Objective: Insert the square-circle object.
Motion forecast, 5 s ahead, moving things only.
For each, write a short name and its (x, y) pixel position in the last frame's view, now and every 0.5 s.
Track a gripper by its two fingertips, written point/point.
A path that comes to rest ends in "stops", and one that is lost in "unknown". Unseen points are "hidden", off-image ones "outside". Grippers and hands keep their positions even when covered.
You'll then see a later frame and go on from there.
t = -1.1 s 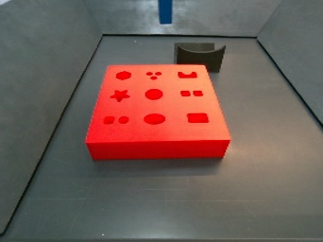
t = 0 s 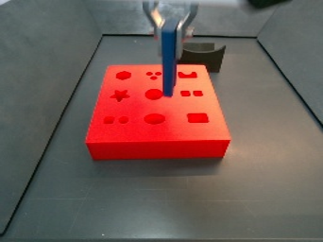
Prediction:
blue square-circle peg: (170, 58) (166, 64) (161, 71) (153, 75) (145, 79) (133, 83) (116, 85) (113, 86) (112, 88) (111, 91) (110, 96)
gripper: (183, 56)/(157, 53) (184, 74)/(161, 71) (171, 71)/(151, 65) (154, 79)/(139, 69) (142, 92)/(134, 80) (139, 82)/(139, 69) (114, 88)/(121, 74) (107, 91)/(115, 77) (108, 98)/(113, 84) (110, 99)/(112, 85) (104, 101)/(106, 87)

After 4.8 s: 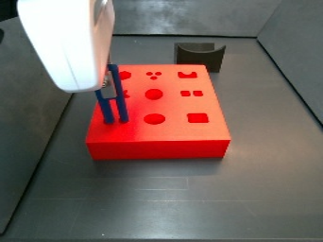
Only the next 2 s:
blue square-circle peg: (110, 93) (110, 101) (109, 109) (110, 115) (120, 114)
gripper: (107, 99)/(110, 85) (106, 104)/(108, 90) (109, 116)/(112, 102) (107, 124)/(110, 109) (119, 122)/(122, 108)

